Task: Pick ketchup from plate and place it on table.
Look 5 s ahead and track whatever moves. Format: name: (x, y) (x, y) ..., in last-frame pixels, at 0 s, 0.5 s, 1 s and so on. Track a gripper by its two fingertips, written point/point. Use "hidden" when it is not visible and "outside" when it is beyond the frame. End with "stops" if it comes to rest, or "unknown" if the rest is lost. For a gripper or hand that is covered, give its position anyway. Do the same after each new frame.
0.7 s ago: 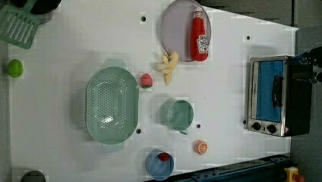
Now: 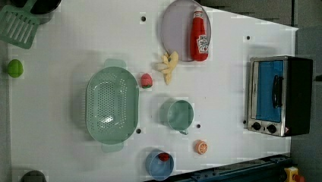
red ketchup bottle: (199, 37) (199, 37) (199, 37) (199, 37) (199, 37) (199, 36) (199, 34) (208, 30) (239, 27) (260, 44) (256, 75)
black robot gripper: (319, 59)/(314, 79) (271, 60)/(281, 77) (237, 53)/(253, 65) (215, 45)/(231, 51) (198, 45)/(214, 49) (188, 47)/(204, 50) (188, 46)/(202, 48) (197, 41)/(210, 44) (226, 37)/(241, 41) (245, 54)/(261, 57) (241, 83)/(256, 85)

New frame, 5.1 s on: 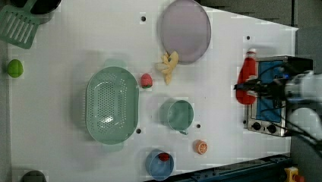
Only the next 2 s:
red ketchup bottle: (248, 80) (222, 89) (219, 90) (216, 91) (213, 93)
black robot gripper: (234, 87)/(249, 89) (212, 94)/(227, 95) (243, 83)/(254, 92) (275, 73)/(282, 89) (301, 64)/(305, 87)

